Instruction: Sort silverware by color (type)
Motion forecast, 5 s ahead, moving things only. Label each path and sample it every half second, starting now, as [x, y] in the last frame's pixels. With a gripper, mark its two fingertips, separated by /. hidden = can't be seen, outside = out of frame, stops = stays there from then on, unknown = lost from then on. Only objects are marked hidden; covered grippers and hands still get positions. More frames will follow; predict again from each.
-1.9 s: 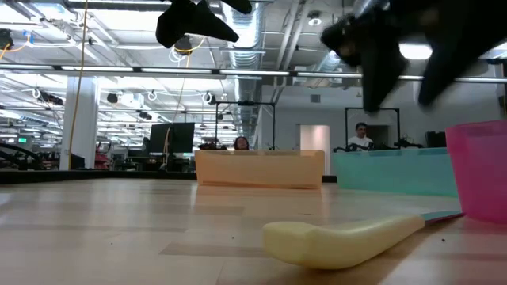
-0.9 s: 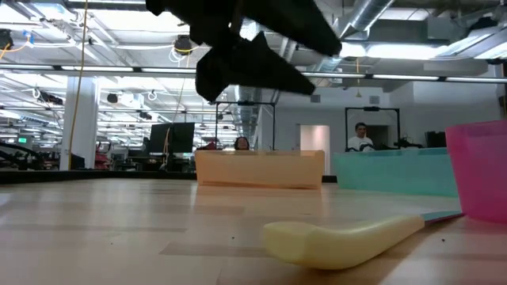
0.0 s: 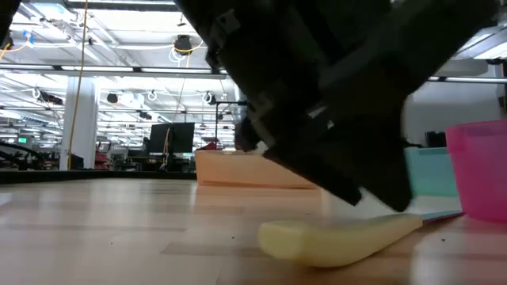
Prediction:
knife with pale yellow handle: [353, 238] [353, 238] [353, 238] [332, 234] [248, 219] [242, 219] stops
robot's left gripper: [358, 198]/[402, 206] [272, 197]/[294, 215] [408, 120]/[463, 114] [440, 212]/outside [325, 210]/[351, 231] [289, 93]/[303, 94] outside outside outside outside outside
robot's right gripper: outside outside outside outside outside outside outside outside outside outside/[175, 9] [176, 16]/[178, 51]

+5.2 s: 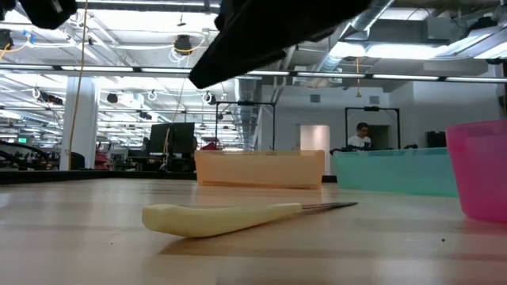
knife with pale yellow handle: [239, 219] [239, 219] [239, 219] [239, 219] [243, 218] [262, 215] [231, 169] [194, 116] [201, 63] [225, 21] hidden
robot's right gripper: [216, 64]/[200, 82] [202, 89]/[183, 99] [200, 184]/[175, 176] [216, 231]/[195, 215] [251, 270]/[229, 251] [248, 268]/[237, 258] [217, 232]/[212, 229] [137, 119]/[141, 125] [131, 47]/[135, 54] [174, 20]/[176, 26] outside

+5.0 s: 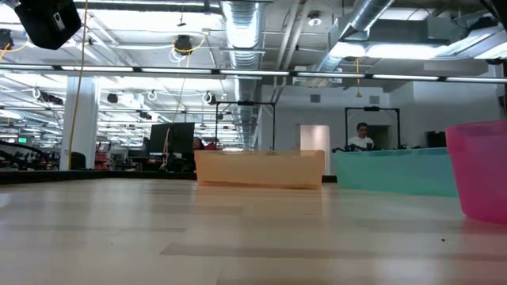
knife with pale yellow handle: hidden hidden hidden hidden [500, 38] [504, 54] hidden hidden hidden hidden hidden
robot's left gripper: outside outside outside outside outside outside [151, 12]/outside [153, 15]/outside stops
robot's right gripper: outside outside outside outside/[458, 5] [505, 33]/outside outside outside outside outside outside outside

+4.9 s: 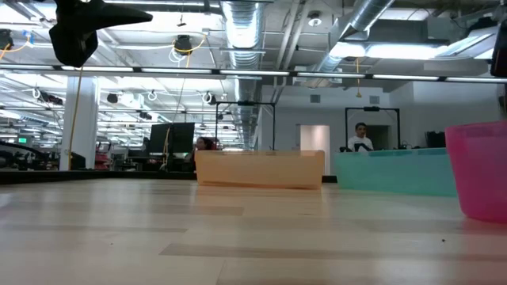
robot's left gripper: [152, 17]/outside [151, 12]/outside outside outside outside outside outside outside outside outside outside
robot's right gripper: outside outside/[500, 126] [436, 8]/[426, 47] outside outside outside outside outside outside outside [440, 19]/[419, 45]

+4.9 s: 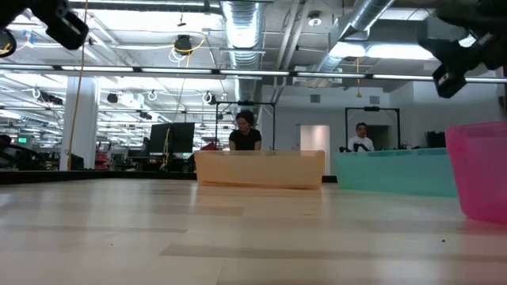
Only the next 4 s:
robot's left gripper: outside outside [79, 29]/outside [67, 15]/outside [62, 28]/outside stops
robot's right gripper: [438, 12]/[418, 38] [441, 36]/[419, 55] [440, 46]/[419, 63] stops

